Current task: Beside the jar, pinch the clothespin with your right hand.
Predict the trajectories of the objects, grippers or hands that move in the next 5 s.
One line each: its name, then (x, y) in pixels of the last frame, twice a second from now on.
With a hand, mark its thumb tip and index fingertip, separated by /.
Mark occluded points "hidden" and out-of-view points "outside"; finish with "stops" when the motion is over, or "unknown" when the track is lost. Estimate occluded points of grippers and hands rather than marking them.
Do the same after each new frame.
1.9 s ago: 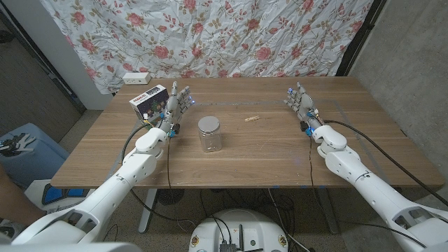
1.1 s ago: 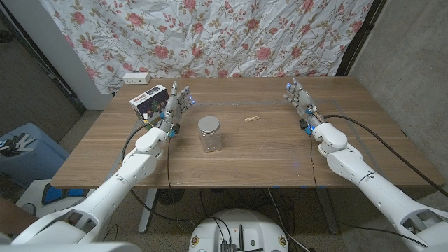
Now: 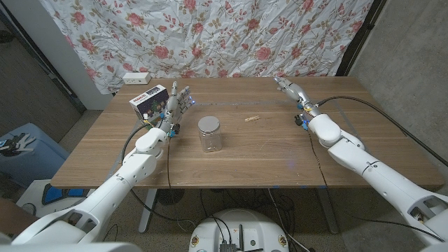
right robot hand: (274, 79)/(278, 79) (269, 83)/(272, 78) (264, 88)/(269, 78) (261, 92)/(265, 79) (259, 99)/(258, 83) (258, 103)/(253, 86) (256, 106)/(251, 90) (256, 110)/(252, 95) (256, 115)/(253, 100) (257, 118)/(254, 105) (258, 122)/(255, 109)

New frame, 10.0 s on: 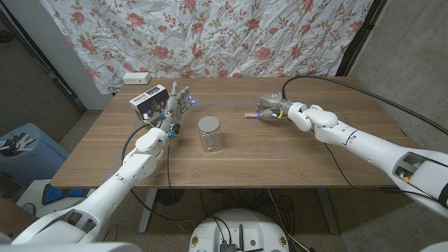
wooden clothespin: (252, 115) (253, 111) (253, 107) (253, 105) (253, 102) (255, 100) (256, 99) stops
right robot hand: (258, 116)/(258, 114) (259, 112)/(259, 110) (260, 109)/(260, 106) (259, 107)/(260, 104) (260, 106)/(260, 103) (261, 104)/(262, 102) stops

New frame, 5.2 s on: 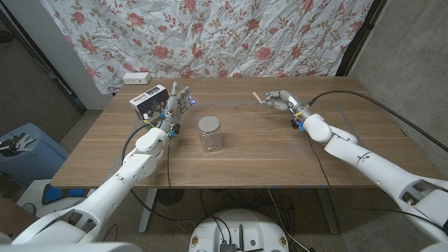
wooden clothespin: (258, 98) (258, 98) (258, 97) (258, 96) (258, 96) (256, 96) (256, 96) (256, 96) (255, 98) (253, 99) (249, 103)

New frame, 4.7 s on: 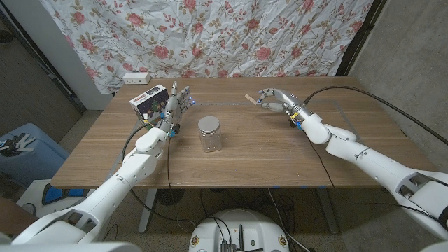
wooden clothespin: (251, 99) (247, 105) (246, 111) (246, 116) (245, 120) stops
right robot hand: (257, 104)/(258, 102) (253, 109)/(254, 106) (251, 113)/(252, 110) (251, 118)/(251, 115) (250, 121)/(251, 118) (250, 123)/(250, 120) (249, 124)/(248, 119) (250, 126)/(248, 117) (252, 123)/(251, 111) (256, 113)/(256, 102) (260, 102)/(261, 93)

